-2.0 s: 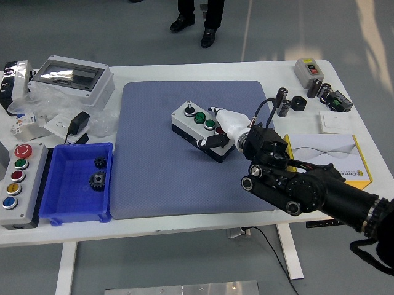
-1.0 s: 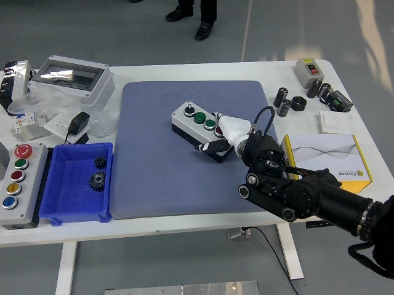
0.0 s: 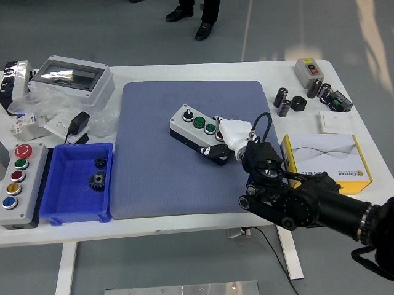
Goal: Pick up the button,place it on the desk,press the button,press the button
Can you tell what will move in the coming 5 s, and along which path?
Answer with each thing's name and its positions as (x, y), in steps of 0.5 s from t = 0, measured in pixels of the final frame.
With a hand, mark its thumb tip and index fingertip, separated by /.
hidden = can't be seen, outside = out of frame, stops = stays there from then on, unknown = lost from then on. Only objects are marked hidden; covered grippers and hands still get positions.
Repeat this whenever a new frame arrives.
grey four-button control box: (202, 135) (200, 117) (196, 123) (195, 152) (197, 161) (197, 164) (198, 164) (200, 164) (203, 163) (204, 161) (205, 160)
white and black robot hand: (200, 151)/(213, 119) (199, 133)/(215, 102) (198, 139)/(207, 104) (199, 168)/(201, 131) (200, 176)/(202, 139) (200, 179)/(200, 143) (201, 179)/(202, 143) (203, 179)/(204, 144) (208, 176)/(203, 143) (211, 173)/(202, 140) (213, 170)/(201, 136)

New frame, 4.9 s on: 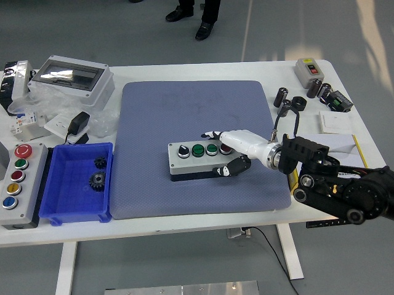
white and black robot hand: (212, 170)/(201, 136) (215, 169)/(204, 135) (216, 167)/(204, 133) (217, 164)/(204, 134) (217, 161)/(204, 133) (223, 155)/(210, 126) (244, 138)/(235, 106) (247, 138)/(237, 116) (240, 145)/(229, 136) (239, 149)/(229, 143) (240, 149)/(230, 143)

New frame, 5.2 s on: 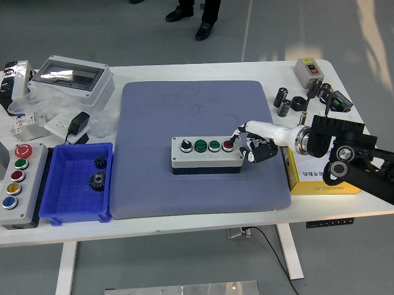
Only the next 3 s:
white and black robot hand: (239, 149)/(230, 143) (253, 124)/(241, 117) (280, 111)/(278, 79) (295, 111)/(295, 82) (297, 117)/(290, 95) (297, 116)/(286, 98) (300, 114)/(287, 97)

